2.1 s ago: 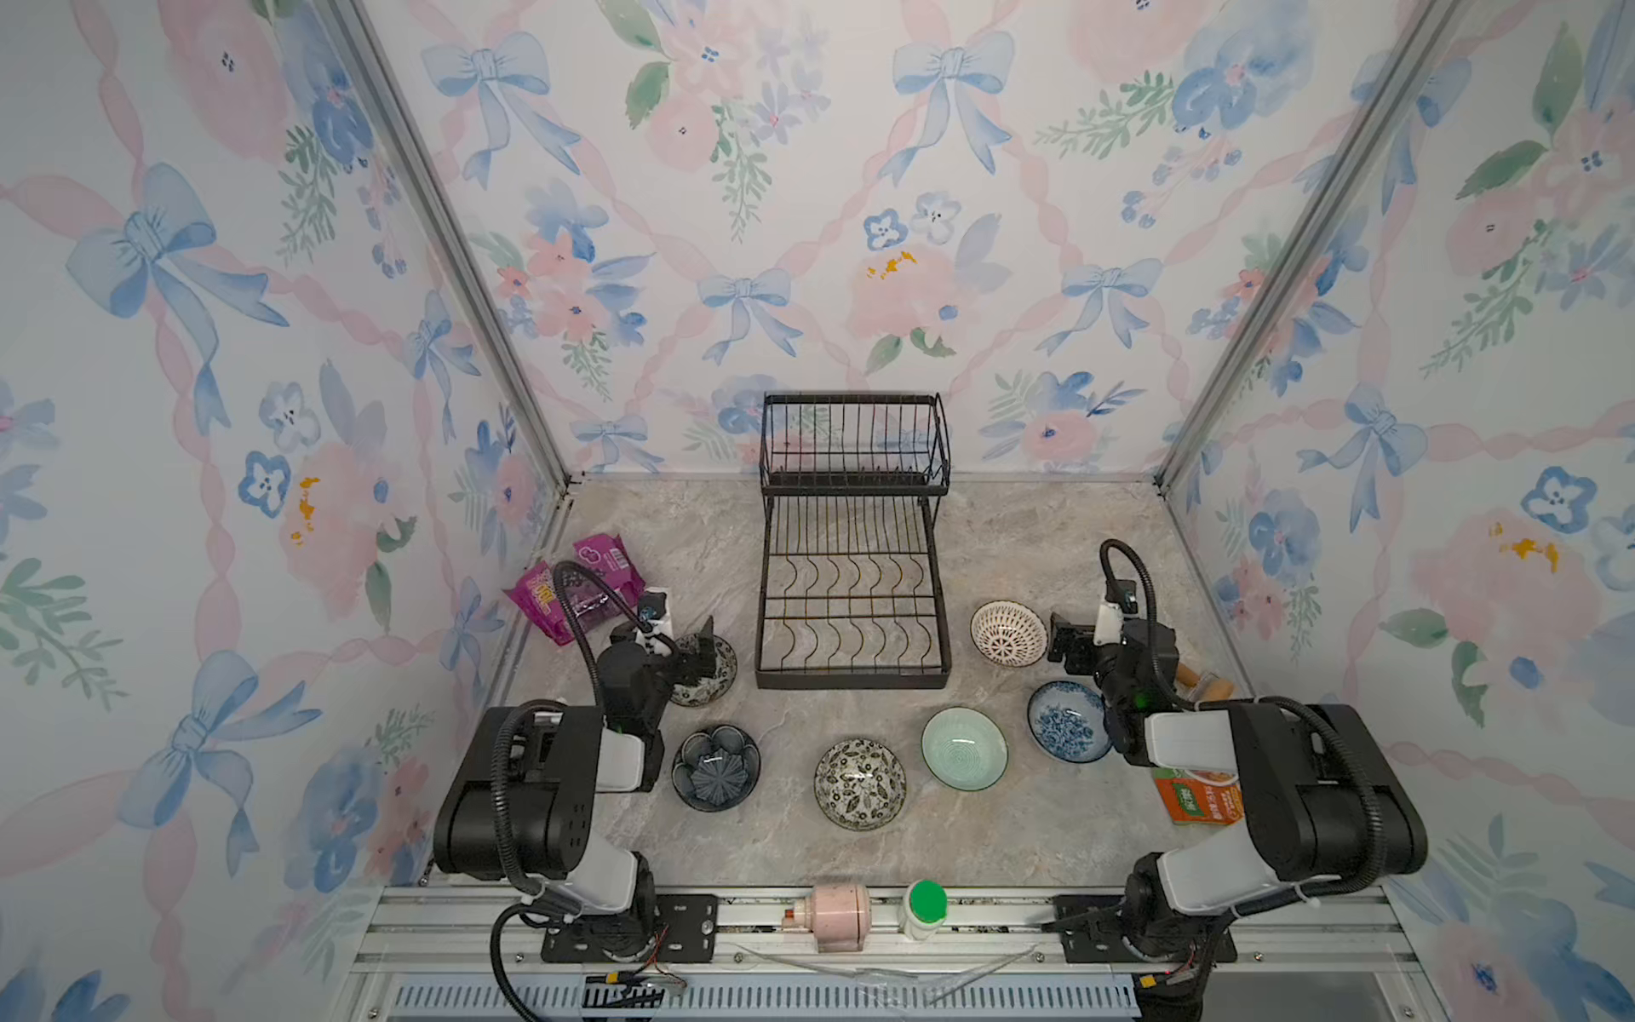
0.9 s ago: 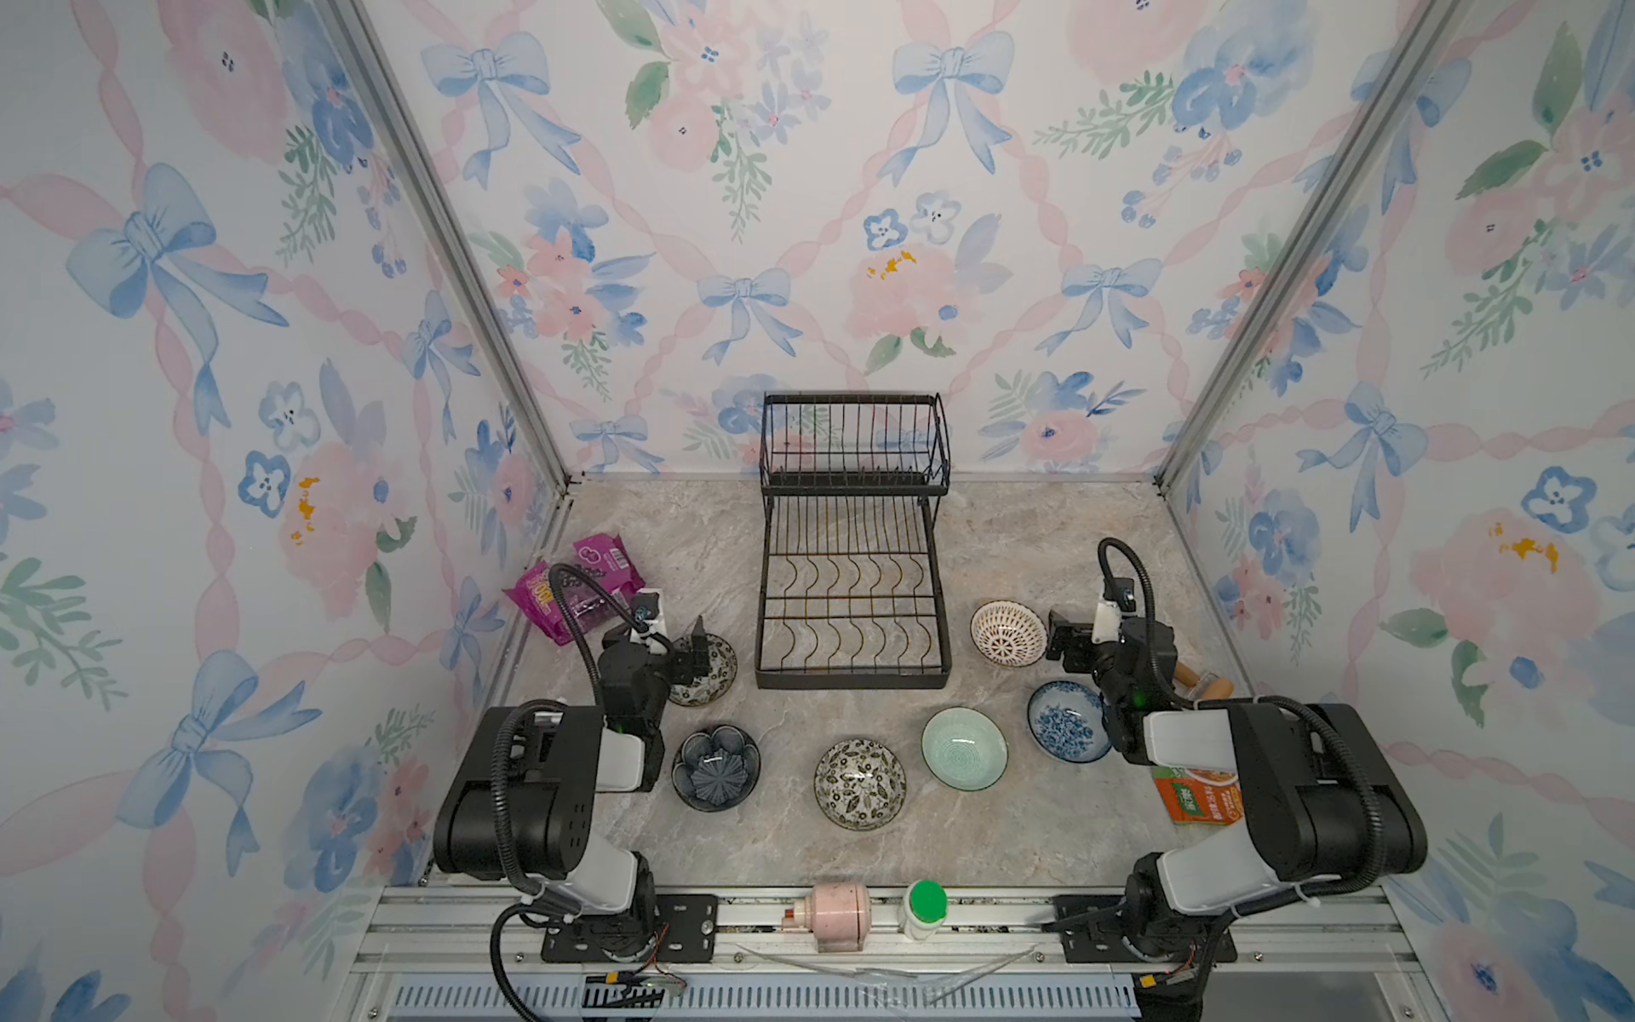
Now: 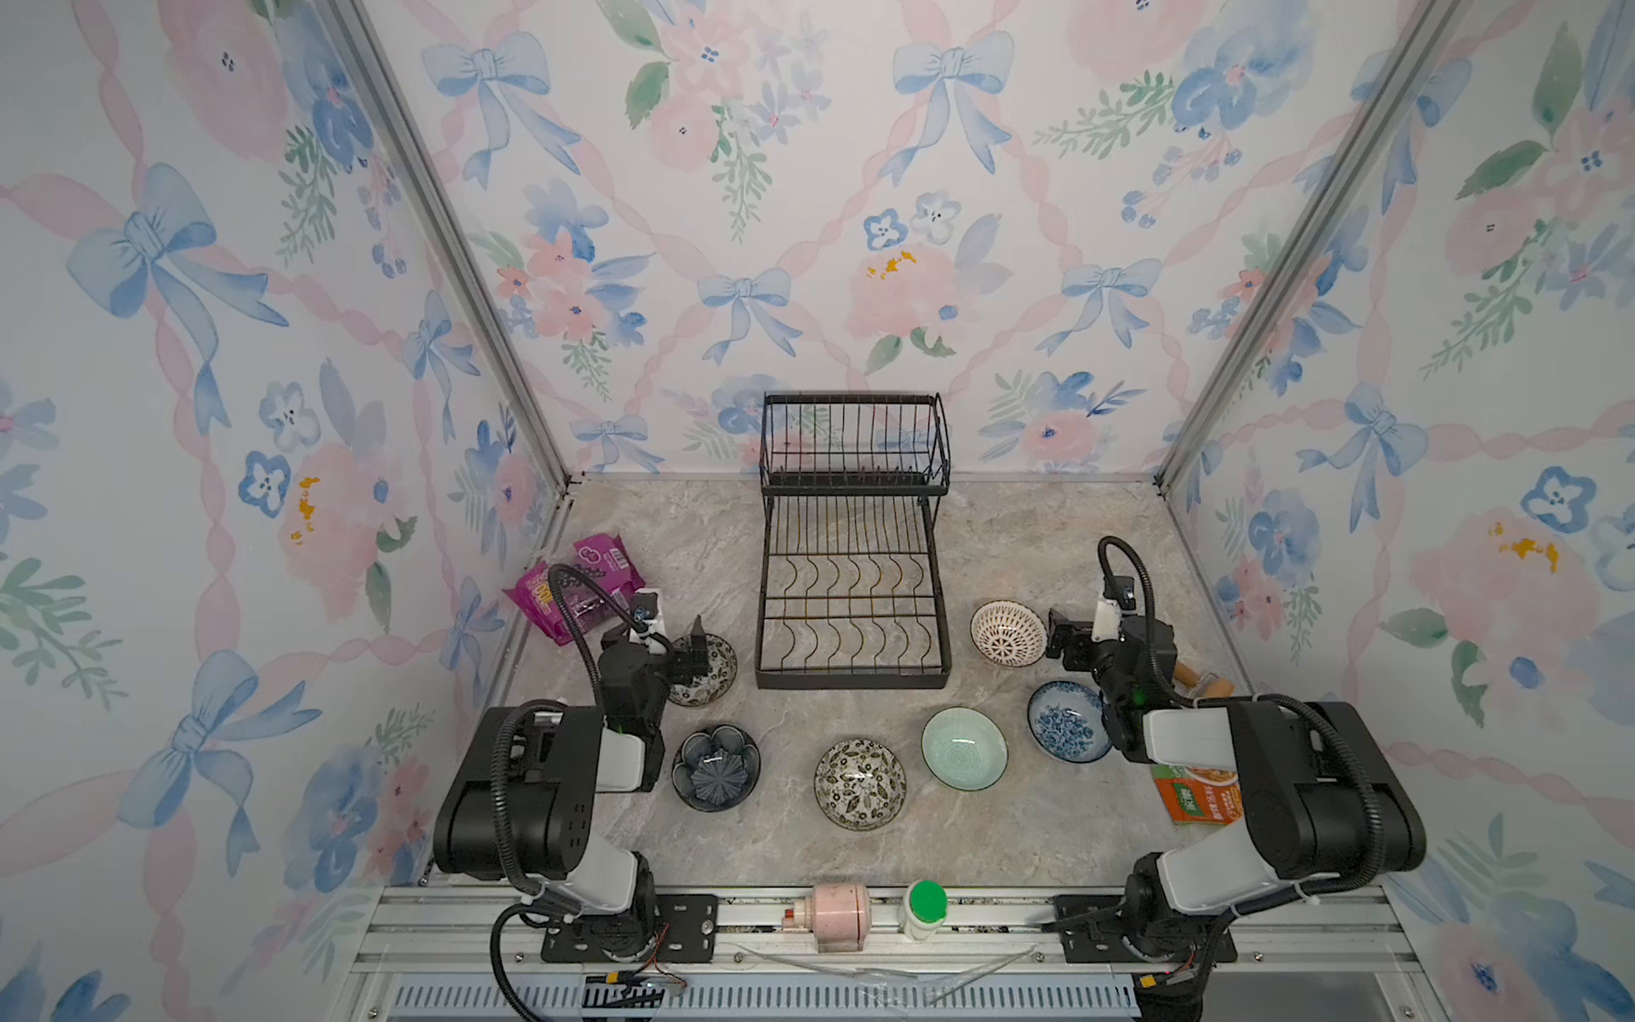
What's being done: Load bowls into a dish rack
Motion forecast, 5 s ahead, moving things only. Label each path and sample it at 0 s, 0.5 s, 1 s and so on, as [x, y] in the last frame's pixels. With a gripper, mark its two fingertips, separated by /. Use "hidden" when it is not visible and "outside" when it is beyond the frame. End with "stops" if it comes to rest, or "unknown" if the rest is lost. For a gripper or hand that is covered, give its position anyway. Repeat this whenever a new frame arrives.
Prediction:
robot's left gripper: [638, 620]/[701, 622] [625, 552]/[693, 540] [654, 612]/[711, 597] [659, 666]/[700, 647] [705, 682]/[741, 671] [715, 680]/[750, 675] [715, 684]/[744, 683] [717, 679]/[742, 679] [719, 683]/[738, 684] stops
robot's right gripper: [1050, 613]/[1110, 614] [1087, 560]/[1157, 567] [942, 595]/[1001, 567] [879, 650]/[927, 606] [896, 633]/[946, 600] [896, 635]/[946, 603] [899, 633]/[949, 602] [900, 636]/[949, 605] [839, 709]/[866, 657] stops

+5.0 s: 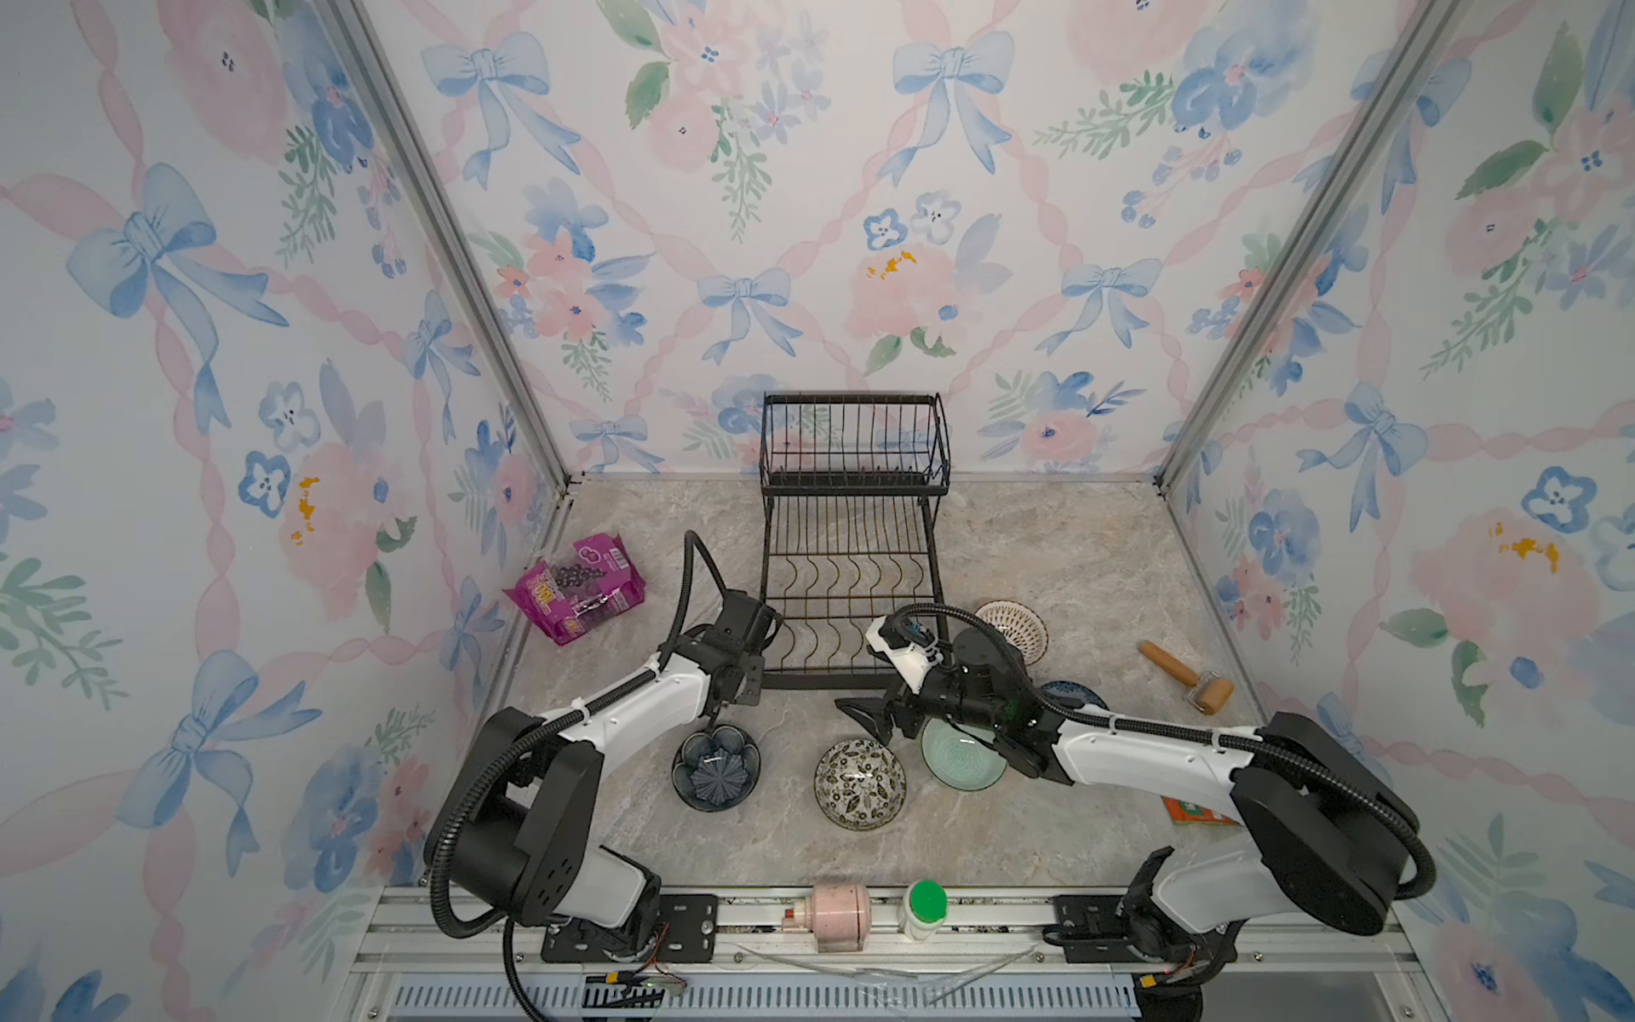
pink bowl with leaf-patterned interior: [700, 669] [697, 644] hidden hidden [766, 591] [790, 592] [810, 588] [825, 579] [816, 568] stops
robot's left gripper: [723, 677]/[728, 677] [706, 642]/[711, 642] [719, 592]/[724, 592] [757, 606]/[761, 605] [781, 596]/[785, 597] [804, 611]/[807, 613] [823, 613]/[826, 615] [839, 594]/[842, 596] [832, 573]/[835, 575] stops
robot's right gripper: [836, 704]/[866, 652] [844, 685]/[878, 637] [865, 662]/[902, 623] stops

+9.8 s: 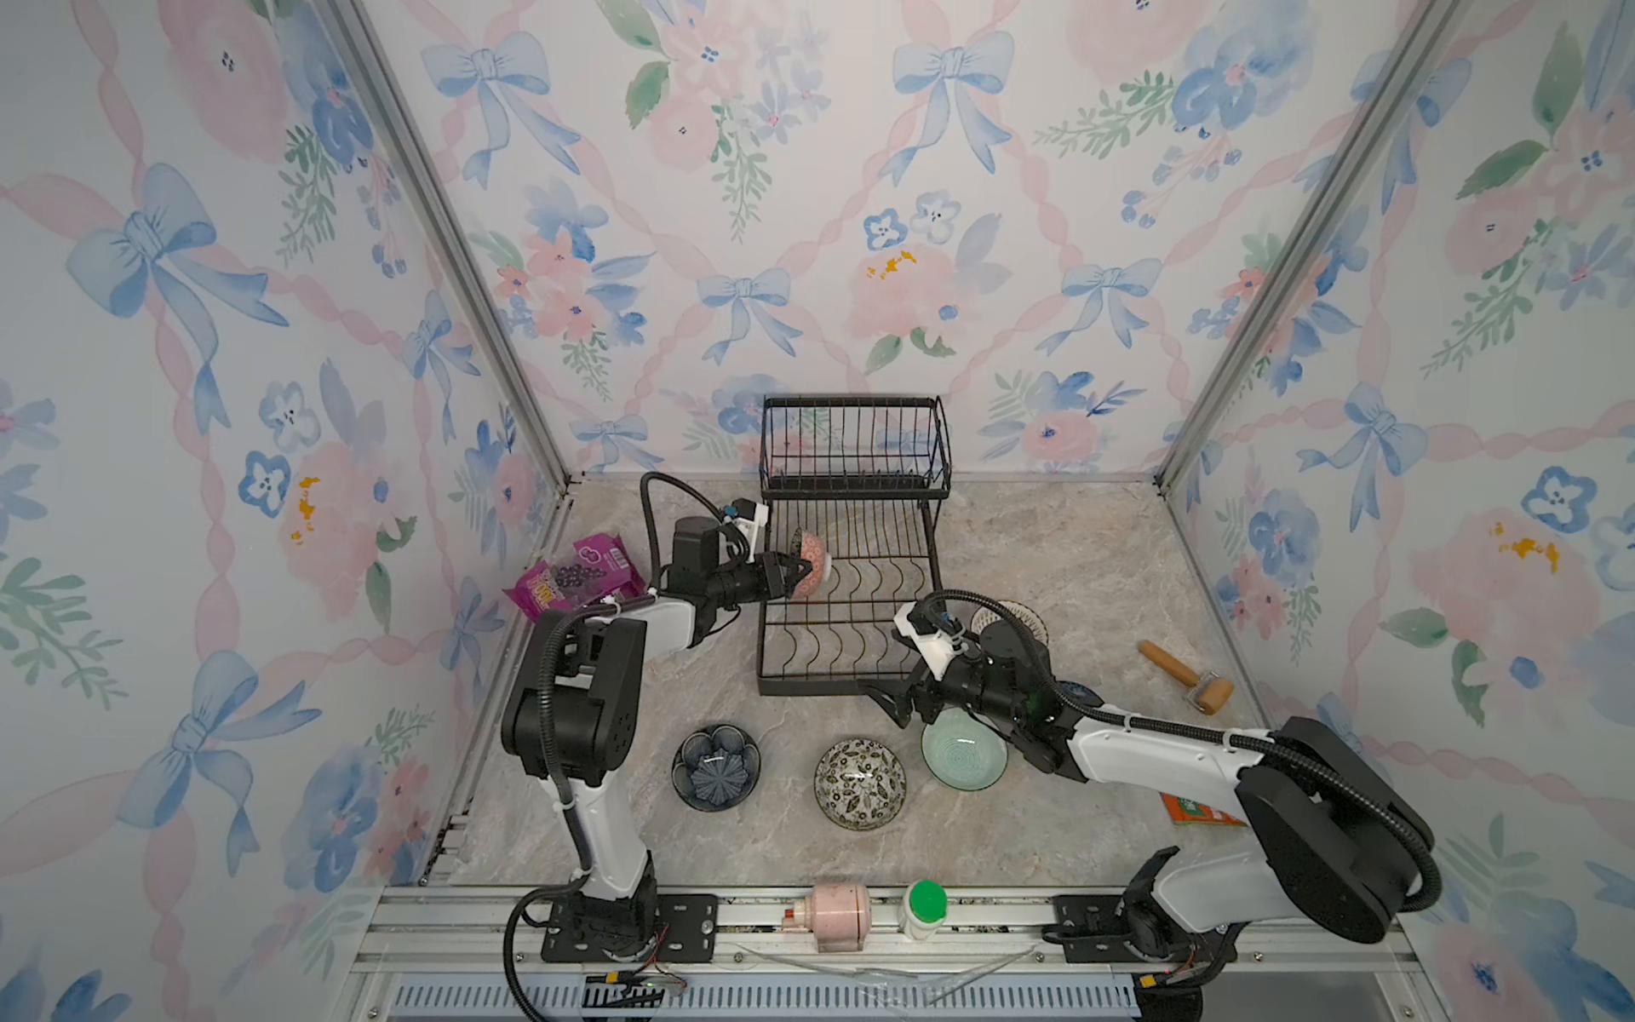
robot's left gripper: [801, 570]/[811, 568] [792, 571]/[803, 569] [774, 570]/[786, 568] [749, 648]/[764, 647] [748, 757]/[763, 755] [754, 758]/[770, 757] [749, 772]/[763, 771] stops
robot's right gripper: [858, 684]/[891, 637] [858, 685]/[891, 637] [870, 668]/[906, 625] [891, 638]/[934, 606] [890, 643]/[932, 611] [890, 644]/[933, 611] [867, 686]/[897, 635] [851, 749]/[860, 681] stops

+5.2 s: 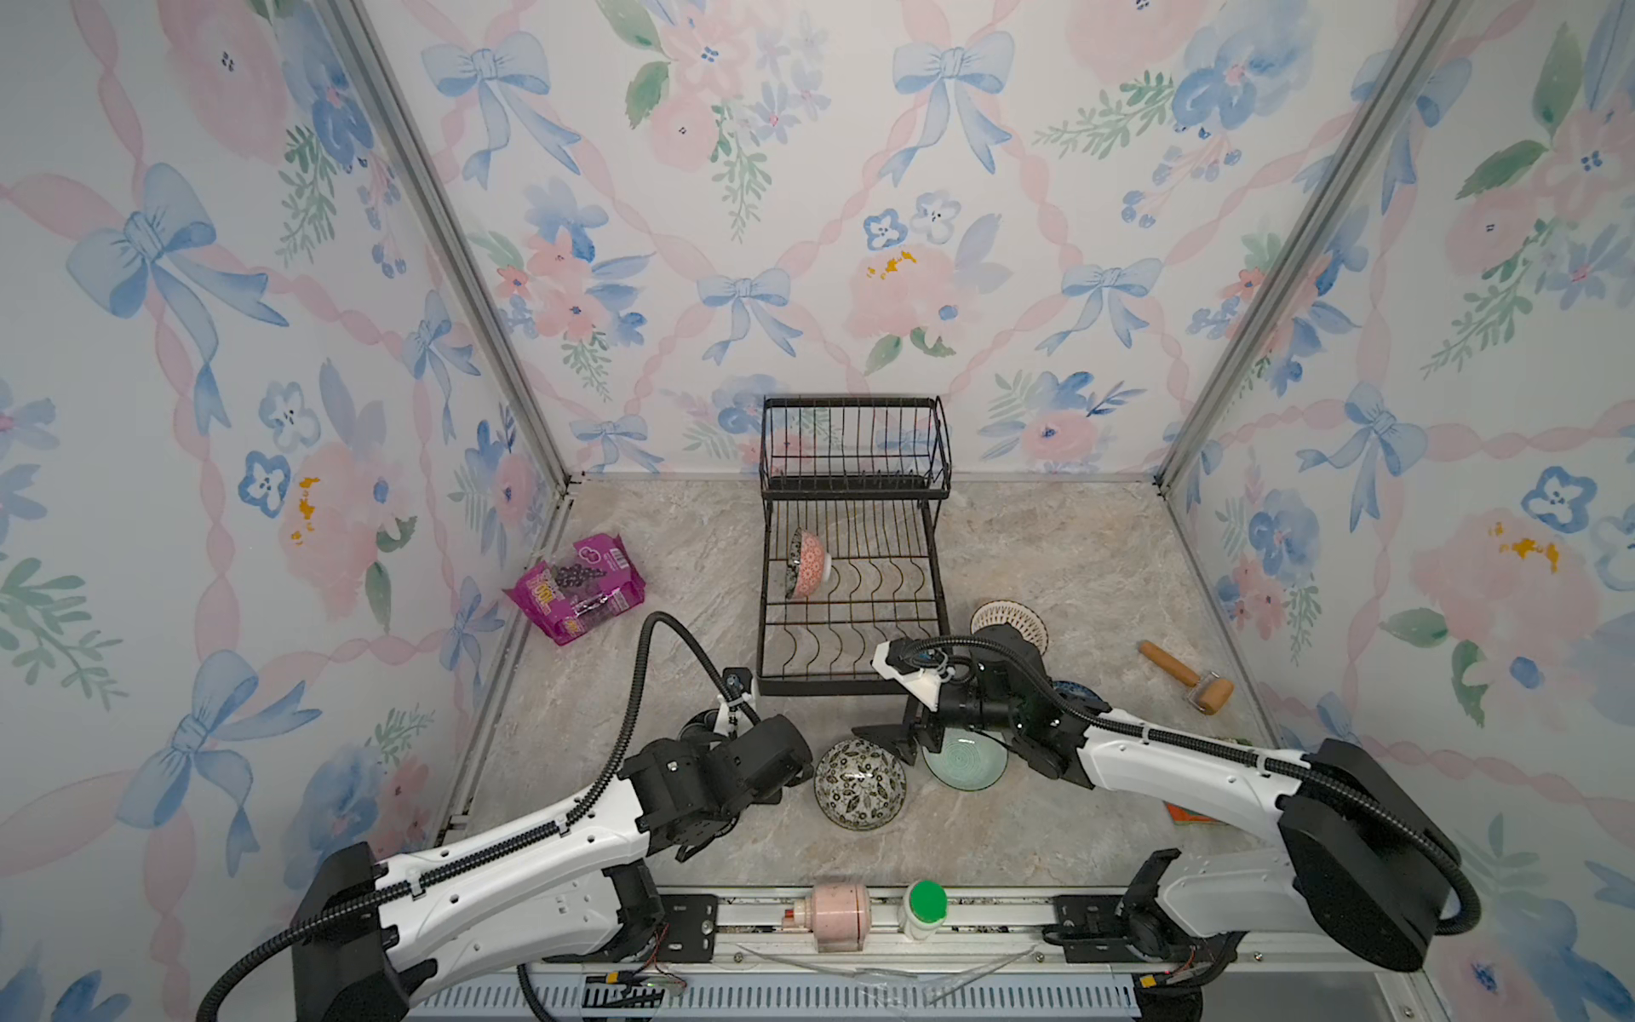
dark blue patterned bowl: [718, 751] hidden [776, 652] [821, 615] [854, 603] [879, 599] [886, 595] [886, 590] [885, 586] stops
robot's left gripper: [749, 752]/[754, 752] [749, 700]/[755, 700] [800, 647]/[805, 648] [838, 615]/[842, 616] [876, 617]/[880, 618] [900, 603]/[903, 604] [905, 598]/[907, 599] [906, 586]/[909, 587] [905, 573]/[907, 574] stops
robot's right gripper: [855, 729]/[873, 666] [867, 688]/[894, 636] [873, 676]/[904, 628] [883, 663]/[919, 620] [898, 649]/[937, 613] [903, 649]/[943, 614] [904, 647]/[945, 613] stops

